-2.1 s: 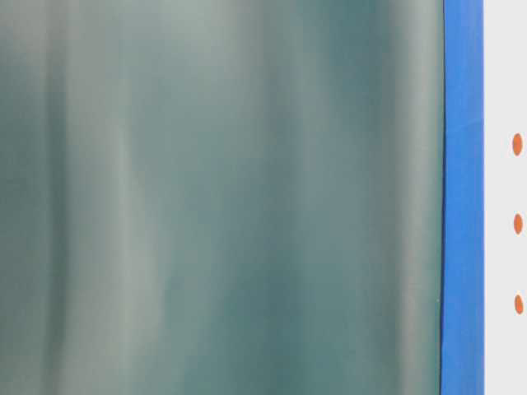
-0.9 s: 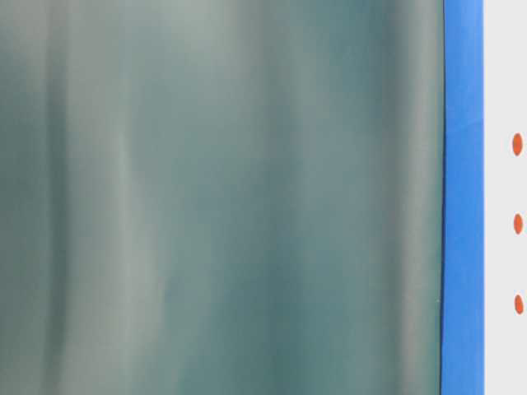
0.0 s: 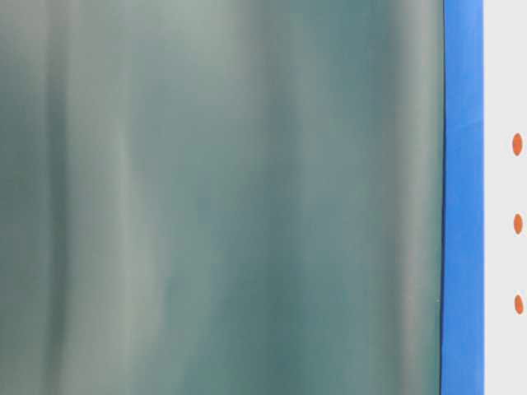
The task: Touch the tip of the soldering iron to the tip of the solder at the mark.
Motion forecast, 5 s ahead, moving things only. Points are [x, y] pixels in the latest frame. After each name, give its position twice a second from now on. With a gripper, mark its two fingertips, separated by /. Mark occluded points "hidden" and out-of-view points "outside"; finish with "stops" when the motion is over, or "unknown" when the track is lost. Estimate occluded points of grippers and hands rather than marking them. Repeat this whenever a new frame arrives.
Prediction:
red-handled soldering iron: hidden hidden hidden hidden hidden [497, 31] [447, 72] [445, 72] [445, 72] [445, 88] [449, 111]
yellow solder wire: hidden hidden hidden hidden hidden hidden [465, 334] [472, 342] [505, 362] [514, 359] [519, 355]
left gripper: outside outside outside outside outside outside [446, 379]/[448, 388] [452, 386]/[455, 392] [479, 393]/[481, 393] [490, 393]/[491, 393] [497, 393]/[498, 393]
right gripper: outside outside outside outside outside [501, 6]/[500, 4] [461, 36]/[465, 25] [460, 37]/[464, 25] [459, 37]/[464, 26] [461, 61]/[464, 51] [466, 93]/[469, 83]

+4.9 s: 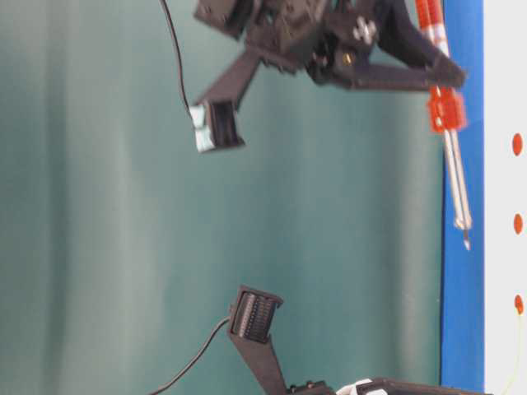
red-handled soldering iron: [445, 102] [470, 158] [483, 166] [485, 163] [485, 163] [485, 163] [485, 163] [485, 163] [485, 163] [485, 163] [463, 160]
yellow solder wire: [519, 355] [519, 355] [520, 355] [520, 355] [520, 354] [520, 354] [520, 354] [520, 354] [520, 354] [436, 363] [412, 374]
right gripper: [462, 83]/[465, 73] [487, 146]/[491, 132] [501, 152]/[505, 137] [503, 148]/[506, 133] [503, 148]/[506, 132] [503, 148]/[506, 132] [503, 148]/[506, 132] [503, 148]/[506, 132] [503, 148]/[506, 132] [503, 148]/[506, 132] [479, 148]/[483, 134]

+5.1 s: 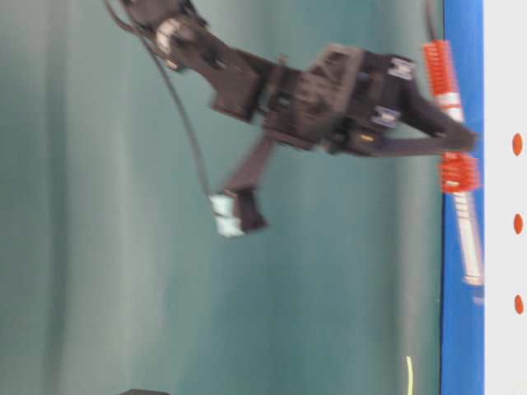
red-handled soldering iron: [456, 160] [409, 100] [409, 84] [413, 81] [418, 77] [440, 77] [462, 77] [482, 87] stops
yellow solder wire: [410, 376] [413, 376] [418, 356] [448, 325] [510, 314] [506, 311] [502, 308] stops
left gripper: outside outside outside [438, 341]/[443, 353] [510, 313]/[515, 326] [506, 309]/[511, 323] [502, 306]/[507, 320] stops
right gripper: [473, 148]/[477, 135] [425, 81]/[429, 69] [425, 58]/[430, 45] [429, 53]/[433, 40] [434, 49]/[438, 36] [455, 50]/[459, 37] [477, 51]/[481, 38] [499, 67]/[503, 52] [503, 65]/[506, 49] stops

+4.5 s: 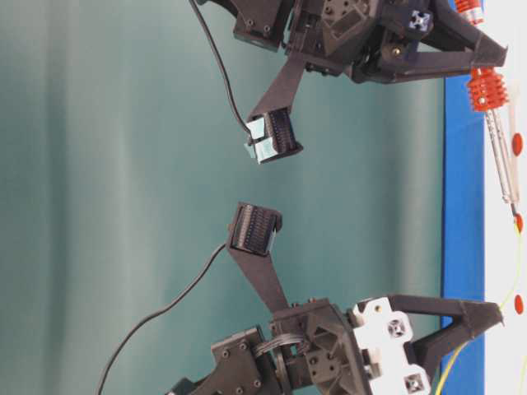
red-handled soldering iron: [486, 86] [486, 86] [486, 86] [486, 86] [486, 86] [484, 86] [481, 86] [425, 57] [411, 38] [413, 35] [418, 35]
yellow solder wire: [500, 309] [501, 309] [501, 310] [502, 310] [502, 310] [472, 320] [433, 333] [425, 338] [420, 333] [422, 315] [430, 296]
left gripper: [498, 305]/[503, 320] [499, 306]/[504, 321] [500, 307]/[505, 322] [501, 308]/[506, 323] [501, 308]/[506, 323] [464, 334]/[468, 348] [417, 368]/[421, 380] [406, 378]/[410, 389] [403, 367]/[408, 379] [439, 297]/[444, 310] [483, 226]/[488, 239]
right gripper: [503, 65]/[506, 49] [503, 65]/[506, 49] [503, 65]/[506, 49] [503, 65]/[506, 49] [503, 65]/[506, 49] [501, 65]/[504, 50] [498, 64]/[501, 50] [440, 19]/[443, 11] outside outside outside

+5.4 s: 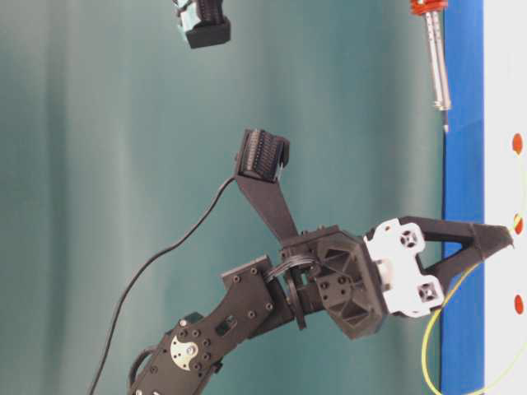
red-handled soldering iron: [434, 35] [466, 33] [482, 36] [490, 38] [490, 38] [490, 38] [490, 38] [490, 38] [490, 38] [488, 40] [470, 40]
yellow solder wire: [449, 296] [449, 295] [446, 289] [445, 288] [445, 288] [445, 288] [445, 288] [445, 288] [439, 287] [413, 291] [397, 318]
left gripper: [507, 229]/[513, 242] [507, 227]/[513, 241] [504, 223]/[510, 237] [503, 222]/[508, 236] [503, 223]/[508, 237] [503, 223]/[508, 237] [503, 223]/[508, 237] [503, 223]/[508, 237] [491, 228]/[496, 242] [433, 264]/[437, 276] [392, 324]/[397, 336]

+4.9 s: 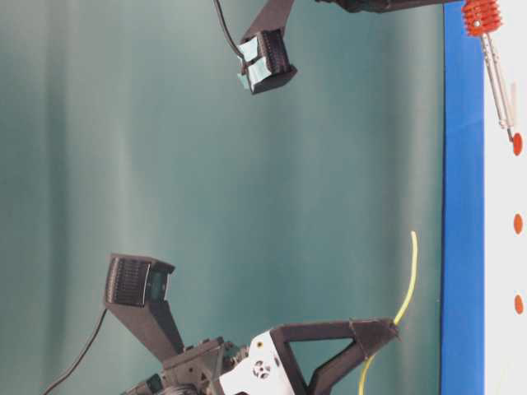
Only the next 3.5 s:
red-handled soldering iron: [487, 40] [400, 36] [381, 41] [418, 41] hidden hidden hidden hidden
yellow solder wire: [398, 318] [393, 321] [383, 320] hidden hidden hidden hidden hidden
left gripper: [394, 322]/[399, 333] [384, 332]/[389, 345] [375, 332]/[380, 344] outside outside outside outside outside

